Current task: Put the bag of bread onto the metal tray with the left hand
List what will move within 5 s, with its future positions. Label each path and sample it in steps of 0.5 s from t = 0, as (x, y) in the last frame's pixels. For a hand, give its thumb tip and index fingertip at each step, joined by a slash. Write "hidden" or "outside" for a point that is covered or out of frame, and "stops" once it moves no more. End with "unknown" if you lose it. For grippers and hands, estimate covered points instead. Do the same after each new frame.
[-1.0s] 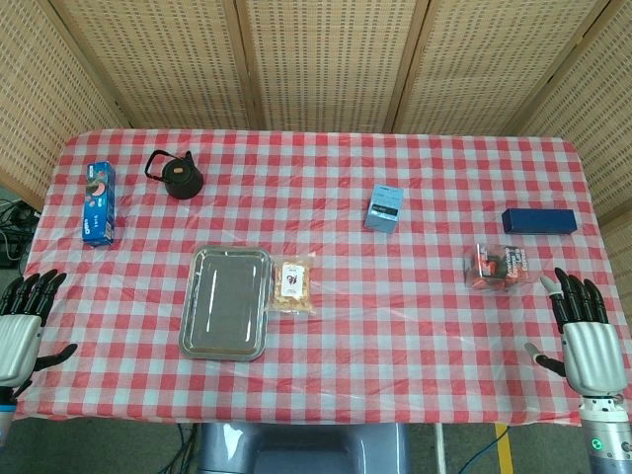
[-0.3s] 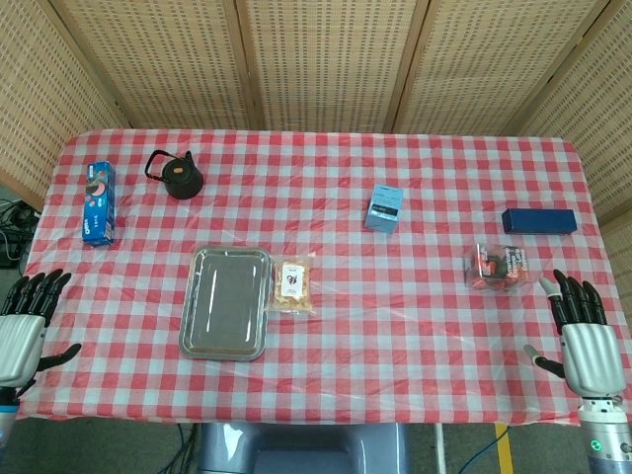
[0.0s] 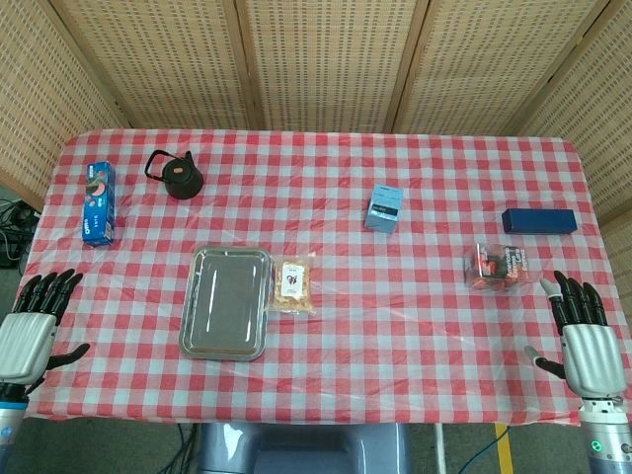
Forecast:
clear bag of bread: (292, 284) (292, 284) (292, 284) (292, 284) (292, 284) (292, 284) (293, 282) (284, 268) (236, 266) (223, 284) (224, 294)
left robot hand: (88, 346)/(82, 275) (152, 317)/(168, 247) (212, 303)/(239, 237) (273, 325)/(300, 263) (279, 315)/(303, 256) (286, 306)/(307, 257) (290, 295)/(308, 259) (280, 281)/(297, 244) (230, 283)/(245, 242) (214, 305)/(228, 259) (213, 317)/(228, 263)
right robot hand: (526, 348)/(541, 280) (523, 349)/(539, 280) (528, 348)/(548, 277) (535, 346)/(558, 276) (539, 346)/(564, 274) (539, 345)/(567, 273) (539, 346)/(567, 274) (537, 346)/(564, 274) (528, 349)/(554, 276) stops

